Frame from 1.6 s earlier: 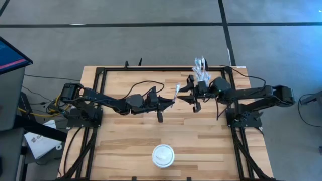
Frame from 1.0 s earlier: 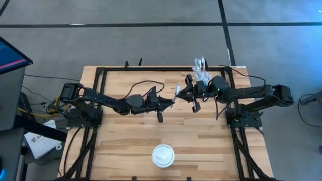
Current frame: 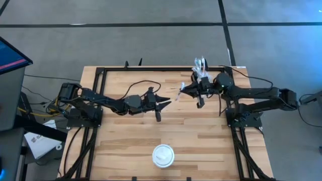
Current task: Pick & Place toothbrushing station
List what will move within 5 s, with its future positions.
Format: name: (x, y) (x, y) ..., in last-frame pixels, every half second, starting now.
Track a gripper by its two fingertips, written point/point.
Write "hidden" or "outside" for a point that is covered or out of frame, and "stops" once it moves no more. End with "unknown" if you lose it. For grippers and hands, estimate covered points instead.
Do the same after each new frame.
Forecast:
wrapped toothbrush: (180, 91) (189, 88) (198, 85) (207, 82) (207, 82) (206, 84) stops
robot's right gripper: (180, 91)/(180, 91) (191, 85)/(191, 85) (202, 83)/(202, 83) (208, 81)/(208, 81) (208, 81)/(208, 81) (207, 83)/(207, 83) (206, 84)/(206, 84) (206, 85)/(206, 85) stops

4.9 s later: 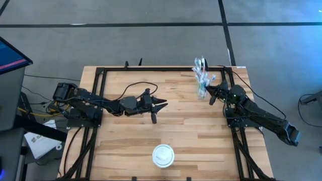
robot's left gripper: (167, 101)/(168, 103) (167, 101)/(168, 103) (167, 101)/(168, 103) (167, 101)/(168, 103) (167, 101)/(168, 103) (167, 101)/(168, 103) (154, 100)/(155, 102) (135, 102)/(135, 105) (129, 101)/(129, 103) stops
robot's right gripper: (205, 87)/(206, 86) (205, 87)/(206, 86) (204, 87)/(207, 85) (205, 85)/(208, 81) (206, 82)/(209, 78) (209, 77)/(213, 73) (211, 95)/(211, 92) (207, 104)/(206, 102) (206, 110)/(206, 108) (208, 111)/(208, 108) (205, 103)/(206, 100)

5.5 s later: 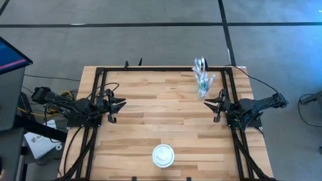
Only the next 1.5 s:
robot's left gripper: (126, 100)/(127, 103) (121, 102)/(121, 105) (124, 106)/(124, 109) (128, 109)/(127, 112)

